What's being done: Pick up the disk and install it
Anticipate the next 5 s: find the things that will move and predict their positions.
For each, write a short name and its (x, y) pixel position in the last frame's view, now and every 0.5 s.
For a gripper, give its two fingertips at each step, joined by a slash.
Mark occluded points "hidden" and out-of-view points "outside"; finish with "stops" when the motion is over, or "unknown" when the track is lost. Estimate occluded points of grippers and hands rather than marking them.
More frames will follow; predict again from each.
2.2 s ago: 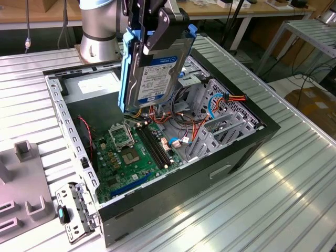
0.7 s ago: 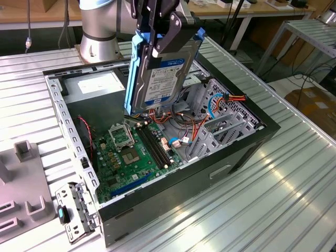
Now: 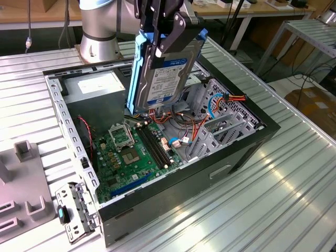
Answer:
hard disk in blue caddy: (163, 72) (166, 75) (171, 76) (178, 76) (184, 77) (188, 79) (191, 81) (195, 82) (200, 82) (205, 82) (207, 84)
gripper: (149, 56)/(157, 67) (152, 59)/(160, 70) (157, 61)/(165, 72) (165, 61)/(174, 72) (172, 61)/(181, 72) (176, 63)/(185, 74) (179, 66)/(188, 77) (185, 67)/(194, 78) (190, 67)/(200, 77) (195, 67)/(204, 77) (197, 68)/(206, 79)

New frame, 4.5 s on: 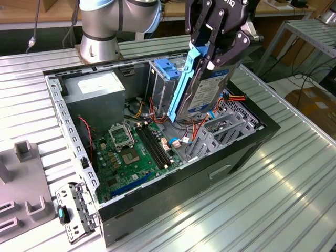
hard disk in blue caddy: (205, 82) (207, 84) (209, 85) (211, 87) (219, 89) (227, 91) (235, 92) (236, 93) (237, 93) stops
gripper: (195, 67)/(204, 77) (197, 68)/(206, 79) (199, 69)/(208, 80) (202, 71)/(211, 82) (205, 73)/(215, 83) (226, 78)/(235, 88) (230, 78)/(240, 88) (230, 78)/(240, 88) (230, 78)/(240, 88) (232, 78)/(242, 88) (234, 78)/(243, 88)

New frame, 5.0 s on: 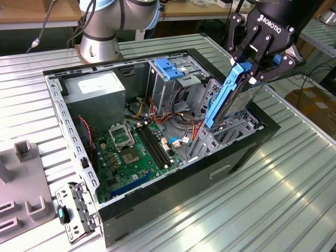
hard disk in blue caddy: (238, 93) (238, 94) (238, 95) (238, 97) (237, 98) (237, 98) (237, 98) (236, 99) (234, 102) (232, 106) (230, 109)
gripper: (234, 78)/(243, 88) (235, 79)/(245, 89) (235, 81)/(244, 91) (234, 83)/(243, 92) (233, 84)/(243, 93) (233, 84)/(243, 94) (233, 84)/(243, 94) (233, 85)/(242, 95) (231, 88)/(240, 98) (229, 93)/(237, 103) (226, 97)/(235, 107)

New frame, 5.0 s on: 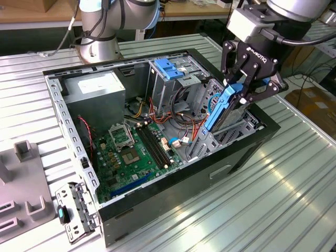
hard disk in blue caddy: (230, 109) (228, 112) (226, 115) (224, 119) (224, 120) (223, 120) (219, 127) (215, 134) stops
gripper: (226, 97)/(235, 107) (225, 101)/(233, 110) (223, 104)/(231, 114) (221, 108)/(229, 117) (220, 109)/(228, 118) (220, 109)/(228, 118) (220, 108)/(229, 118) (220, 108)/(229, 119) (223, 112)/(225, 115) stops

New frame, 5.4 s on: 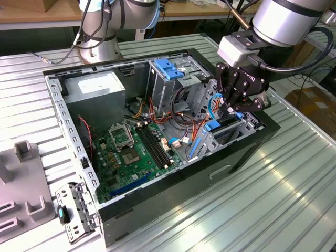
gripper: (224, 113)/(224, 114) (225, 113)/(225, 113) (229, 112)/(229, 112) (230, 111)/(230, 111) (231, 111)/(231, 111) (236, 109)/(236, 109) (241, 107)/(241, 107) (246, 105)/(246, 105) (246, 105)/(246, 105) (247, 104)/(247, 104) (246, 101)/(246, 102)

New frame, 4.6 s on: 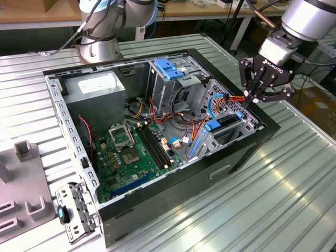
gripper: (247, 104)/(247, 104) (246, 101)/(246, 101) (246, 99)/(246, 99) (247, 97)/(247, 97) (247, 97)/(248, 98) (245, 96)/(250, 99) stops

